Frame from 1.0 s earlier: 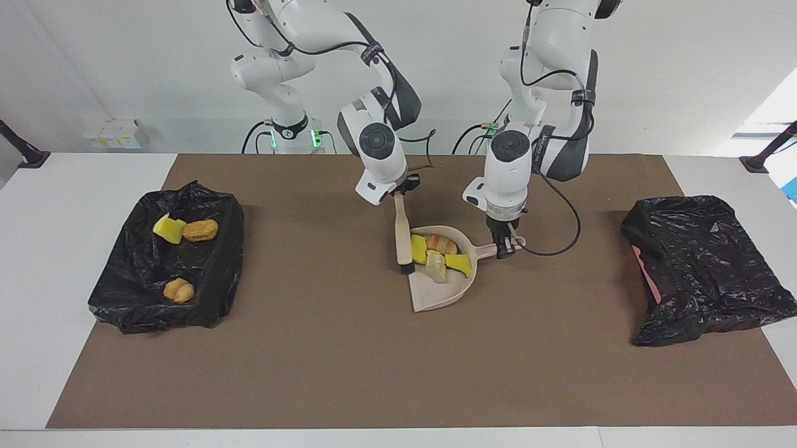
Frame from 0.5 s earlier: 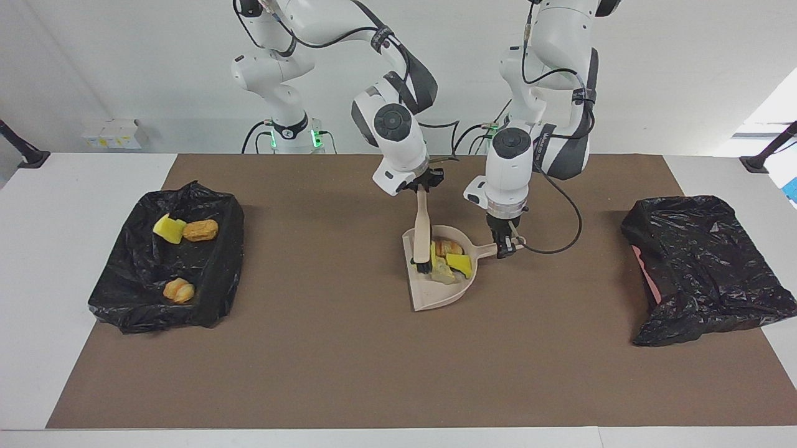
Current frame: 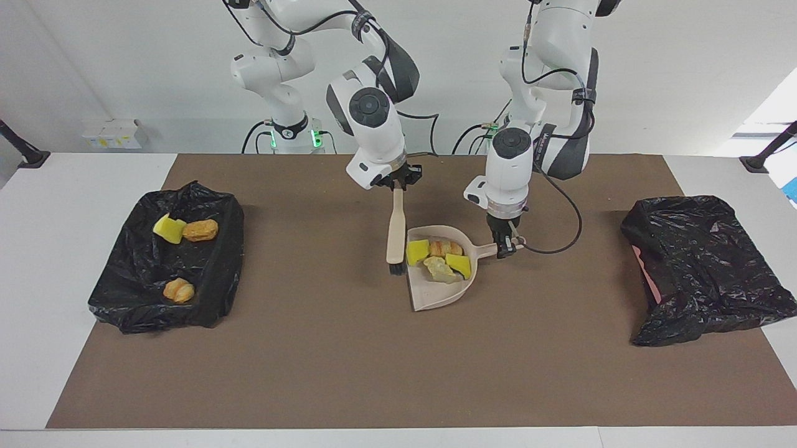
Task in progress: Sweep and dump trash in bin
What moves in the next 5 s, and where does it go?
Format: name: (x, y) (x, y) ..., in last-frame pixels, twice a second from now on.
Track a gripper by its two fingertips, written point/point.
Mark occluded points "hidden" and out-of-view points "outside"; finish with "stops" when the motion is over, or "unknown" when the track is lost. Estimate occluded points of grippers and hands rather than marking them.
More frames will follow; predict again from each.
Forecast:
wooden-handled brush: (396, 230) (369, 219) (375, 189) (370, 186) (376, 188) (393, 189) (398, 189) stops
beige dustpan: (442, 266) (442, 266) (445, 268) (489, 274) (552, 266) (631, 249) (699, 239) (743, 235) (766, 235) (792, 224) (784, 222)
yellow sponge chunk: (417, 251) (416, 248) (418, 249) (461, 254) (519, 243) (595, 228) (658, 220) (689, 225) (678, 240) (680, 231) (680, 231)
yellow sponge wedge: (458, 264) (458, 264) (462, 266) (508, 275) (571, 267) (650, 251) (718, 237) (755, 231) (747, 253) (752, 283) (751, 285)
striped brown pastry: (445, 248) (443, 248) (447, 250) (492, 256) (553, 246) (630, 231) (692, 219) (724, 218) (710, 237) (712, 246) (712, 246)
pale bread piece: (440, 269) (440, 269) (443, 271) (487, 279) (549, 271) (630, 255) (697, 243) (728, 245) (709, 270) (716, 280) (716, 280)
robot's left gripper: (498, 249)/(501, 258) (498, 249)/(501, 258) (501, 250)/(505, 259) (545, 259)/(549, 269) (615, 254)/(621, 265) (698, 234)/(705, 245) (770, 210)/(781, 220) outside outside outside outside
robot's right gripper: (394, 188)/(403, 188) (368, 177)/(377, 177) (369, 151)/(378, 151) (362, 150)/(370, 150) (370, 151)/(378, 151) (388, 157)/(396, 157) (392, 155)/(400, 155) (387, 155)/(402, 154) (379, 170)/(403, 171) (322, 194)/(354, 201) (232, 175)/(273, 182)

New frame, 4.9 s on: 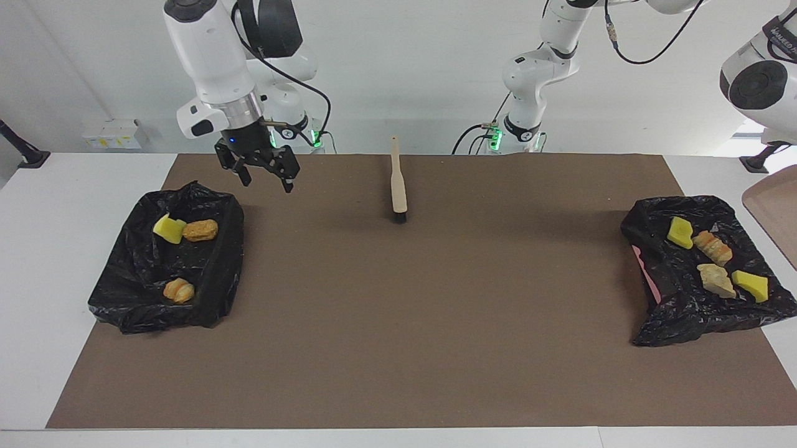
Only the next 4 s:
beige dustpan: (793, 217) (753, 236) (713, 245) (597, 262) (481, 286) (436, 300) (421, 302) stops
robot's left gripper: outside outside (722, 205)/(735, 213) (593, 211)/(606, 217) (490, 229)/(503, 232) (432, 246)/(444, 248) (431, 256)/(461, 258) (502, 266)/(541, 266) (603, 232)/(647, 236)
robot's right gripper: (249, 183)/(288, 190) (205, 144)/(249, 154) (187, 143)/(231, 155) stops

